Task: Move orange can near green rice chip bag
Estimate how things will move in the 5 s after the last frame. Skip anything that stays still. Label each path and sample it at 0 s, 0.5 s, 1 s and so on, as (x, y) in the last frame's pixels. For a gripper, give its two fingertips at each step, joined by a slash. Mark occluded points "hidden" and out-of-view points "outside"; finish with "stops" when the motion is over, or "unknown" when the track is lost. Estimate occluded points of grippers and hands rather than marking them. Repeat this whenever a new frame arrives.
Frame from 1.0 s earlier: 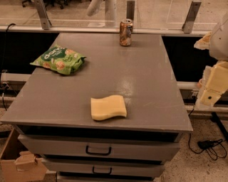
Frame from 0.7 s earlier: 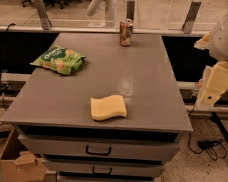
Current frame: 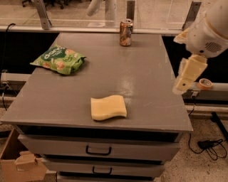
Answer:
orange soda can: (126, 33) (126, 33) (126, 33) (126, 33) (126, 33) (126, 33) (126, 33) (125, 33) (124, 32) (122, 30) (112, 32)
robot gripper: (177, 92)/(175, 40) (162, 81)/(162, 30) (156, 78)/(160, 30) (147, 72)/(155, 30) (136, 60)/(145, 28) (125, 47)/(136, 26) (117, 38)/(128, 24) (113, 35)/(122, 24) (115, 32)/(120, 26) (114, 30)/(118, 24) (105, 31)/(109, 25)

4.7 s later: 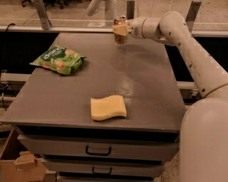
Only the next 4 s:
orange soda can: (121, 30) (108, 33) (95, 37) (91, 43) (89, 50) (90, 53) stops
robot gripper: (113, 29)/(118, 23) (100, 32)/(105, 25) (88, 36)/(93, 27) (84, 43)/(89, 34) (81, 50)/(86, 40) (79, 58)/(87, 40) (85, 60)/(93, 39) (101, 56)/(109, 37) (132, 49)/(145, 34)

